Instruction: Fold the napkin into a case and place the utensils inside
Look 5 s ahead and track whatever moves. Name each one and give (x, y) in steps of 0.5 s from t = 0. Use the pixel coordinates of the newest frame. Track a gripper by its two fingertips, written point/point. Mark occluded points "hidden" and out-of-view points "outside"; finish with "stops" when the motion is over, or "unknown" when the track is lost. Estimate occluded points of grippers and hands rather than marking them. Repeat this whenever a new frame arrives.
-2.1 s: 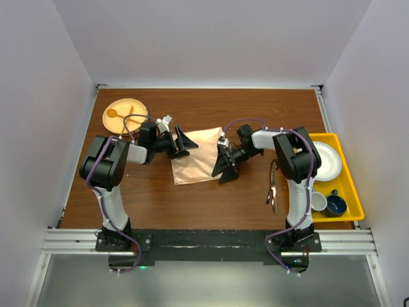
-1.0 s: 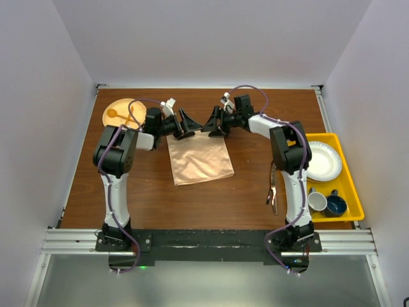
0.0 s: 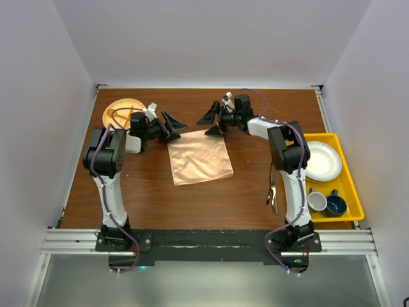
peach cloth napkin: (200, 157) (200, 157) (199, 158) (199, 158) (199, 158) (201, 159) (201, 161) (199, 169) stops
robot's left gripper: (179, 136)/(186, 127) (179, 136)/(186, 128) (179, 138)/(186, 129) (182, 137)/(189, 129) (183, 124)/(193, 127) (187, 146)/(197, 157) (187, 165)/(194, 181) (188, 159)/(192, 180) (188, 183)/(187, 192) (174, 173)/(173, 183) (176, 162)/(177, 169)
robot's right gripper: (197, 124)/(204, 134) (187, 113)/(192, 124) (194, 116)/(199, 127) (198, 115)/(202, 125) (207, 137)/(215, 140) (215, 167)/(225, 173) (217, 165)/(226, 166) (219, 158)/(226, 156) (214, 165)/(218, 163) (220, 171)/(225, 169) (219, 170)/(223, 168)

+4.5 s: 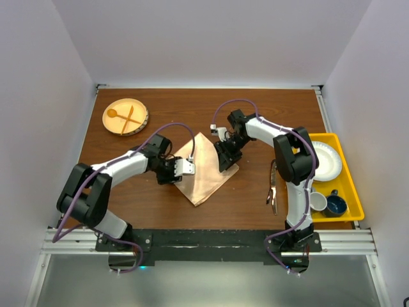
robot's left gripper: (174, 173)/(173, 183) (176, 162)/(177, 169) (166, 163)/(166, 165) (182, 164)/(181, 174) (190, 197)/(187, 204) (191, 198)/(190, 201) (191, 200)/(190, 203) (196, 184)/(196, 184) (201, 152)/(201, 153) (199, 143)/(199, 144) (199, 141)/(200, 141)
robot's right gripper: (220, 171)/(225, 169) (219, 170)/(223, 168) (222, 170)/(226, 168) (218, 170)/(221, 169) (214, 167)/(218, 166) (214, 168)/(218, 166) (215, 170)/(219, 168) (216, 167)/(220, 165) (223, 154)/(228, 152) stops

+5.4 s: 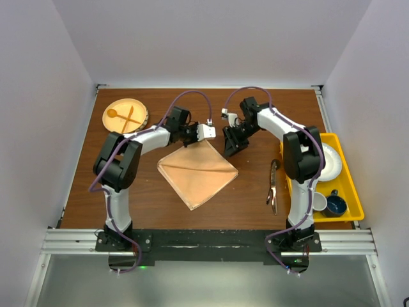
robot's left gripper: (200, 139)/(200, 140) (198, 128)/(200, 136) (175, 126)/(180, 133) (184, 154)/(192, 154) (189, 156)/(194, 151) (188, 164)/(193, 157) (184, 163)/(188, 155) (202, 164)/(205, 157) (198, 165)/(202, 156) (184, 163)/(188, 153) (184, 164)/(188, 154)
robot's right gripper: (224, 157)/(229, 156) (225, 159)/(229, 158) (213, 157)/(217, 156) (198, 162)/(206, 162) (198, 167)/(206, 169) (205, 167)/(212, 172) (206, 168)/(213, 172) (207, 168)/(213, 172) (207, 168)/(213, 172) (208, 169)/(214, 173) (195, 169)/(203, 173)

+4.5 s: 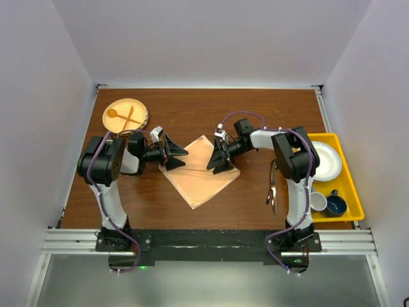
robot's left gripper: (184, 163)/(188, 153) (184, 164)/(188, 154) (184, 164)/(188, 154) (184, 164)/(188, 154) (184, 164)/(188, 154) (184, 164)/(188, 154) (184, 164)/(188, 154) (184, 164)/(188, 155) (198, 163)/(202, 157) (217, 164)/(222, 160) (227, 172)/(233, 166)
robot's right gripper: (208, 169)/(214, 173) (195, 169)/(203, 173) (180, 165)/(188, 170) (185, 165)/(193, 171) (205, 165)/(212, 171) (197, 166)/(205, 171) (202, 169)/(209, 176) (212, 171)/(219, 177) (217, 159)/(221, 159) (228, 168)/(230, 168) (231, 169)/(231, 169)

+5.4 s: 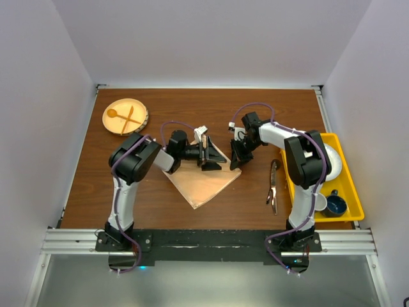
peach cloth napkin: (201, 171) (200, 171) (200, 170) (200, 170) (201, 172) (201, 174) (201, 174) (201, 174) (200, 176) (200, 178) (199, 180)
robot's left gripper: (221, 167)/(226, 161) (204, 163)/(209, 157) (188, 145)/(192, 144) (186, 153)/(186, 154) (185, 161)/(186, 162) (191, 155)/(193, 158) (201, 136)/(204, 141) (204, 141)/(206, 145) (207, 146)/(208, 147) (207, 150)/(207, 150) (208, 151)/(208, 151)
robot's right gripper: (232, 169)/(232, 169) (231, 169)/(231, 169) (228, 170)/(229, 170) (220, 153)/(221, 153) (224, 173)/(225, 173) (218, 174)/(221, 173) (220, 152)/(225, 151) (225, 167)/(227, 166) (223, 168)/(227, 168) (221, 153)/(231, 153) (216, 155)/(225, 152)

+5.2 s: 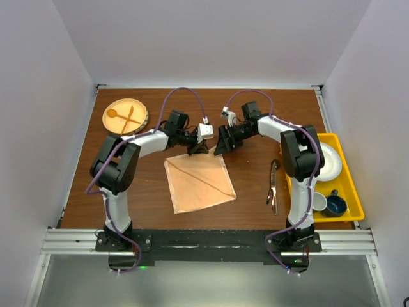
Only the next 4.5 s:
peach cloth napkin: (199, 180) (200, 181) (200, 181) (200, 181) (201, 180) (201, 180) (202, 180) (202, 181) (201, 163) (199, 119)
robot's left gripper: (209, 151)/(209, 151) (210, 153)/(210, 153) (209, 149)/(209, 154) (184, 141)/(187, 151) (173, 149)/(175, 157) (172, 153)/(174, 159) (174, 154)/(175, 158) (174, 161)/(174, 161) (172, 150)/(172, 150) (165, 102)/(165, 102)
robot's right gripper: (215, 154)/(223, 151) (214, 154)/(218, 152) (216, 155)/(216, 155) (217, 154)/(217, 154) (215, 153)/(215, 153) (214, 154)/(214, 154) (214, 156)/(214, 156) (214, 157)/(214, 157) (217, 149)/(217, 149) (216, 106)/(216, 106)

